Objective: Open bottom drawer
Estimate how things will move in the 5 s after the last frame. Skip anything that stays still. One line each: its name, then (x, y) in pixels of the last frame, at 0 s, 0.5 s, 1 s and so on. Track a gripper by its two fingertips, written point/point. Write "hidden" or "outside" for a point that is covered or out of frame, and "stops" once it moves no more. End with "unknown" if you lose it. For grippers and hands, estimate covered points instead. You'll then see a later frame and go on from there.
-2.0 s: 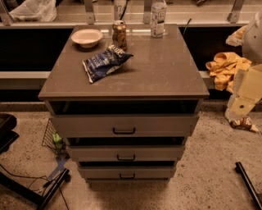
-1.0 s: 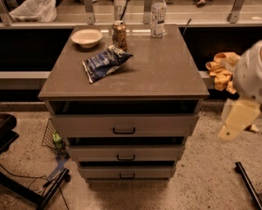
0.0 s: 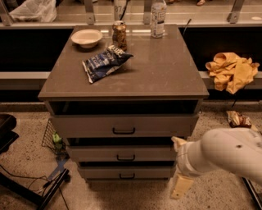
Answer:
robot gripper with yellow fingers: (172, 138)/(173, 198) (164, 138)/(161, 192) (164, 137)/(159, 190) (166, 140)/(160, 193) (172, 146)/(167, 196) (172, 155)/(167, 202) (160, 171)/(153, 208) (149, 183)/(147, 208) (143, 181)/(141, 208) (135, 178)/(134, 208) (129, 178)/(130, 208)

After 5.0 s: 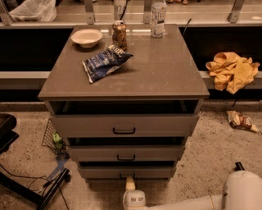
grey drawer with black handle: (127, 171) (127, 171) (127, 171) (127, 171) (127, 171) (127, 171) (127, 171) (127, 171) (127, 172) (127, 174) (127, 177)
robot gripper with yellow fingers: (129, 178)/(130, 208) (128, 176)/(129, 208) (125, 172)/(126, 208) (126, 172)/(128, 208) (126, 172)/(127, 208) (126, 173)/(126, 208) (128, 174)/(127, 208) (128, 174)/(128, 207) (128, 176)/(128, 199) (128, 180)/(127, 193) (127, 187)/(127, 192)

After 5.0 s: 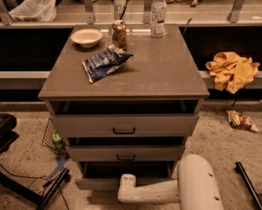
robot gripper with yellow fingers: (127, 187)/(127, 192) (129, 190)/(128, 194) (129, 193)/(129, 197) (130, 195)/(129, 199) (130, 197)/(130, 201) (130, 196)/(130, 200) (130, 196)/(130, 200) (130, 195)/(130, 200) (130, 194)/(130, 199) (132, 191)/(131, 196) (138, 186)/(138, 191)

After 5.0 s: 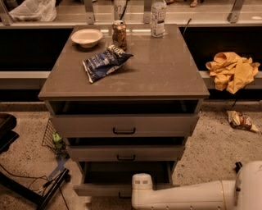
grey drawer with black handle: (127, 180) (127, 180) (127, 180) (127, 180) (127, 180) (127, 184) (126, 187) (126, 187) (126, 187) (126, 192) (126, 193)
robot gripper with yellow fingers: (138, 186)/(138, 191) (140, 181)/(140, 186) (145, 171)/(145, 176) (145, 172)/(144, 177) (146, 176)/(145, 180) (148, 179)/(147, 183) (150, 183)/(149, 187) (151, 185)/(150, 189) (153, 193)/(152, 197) (156, 201)/(155, 205) (157, 207)/(156, 208)

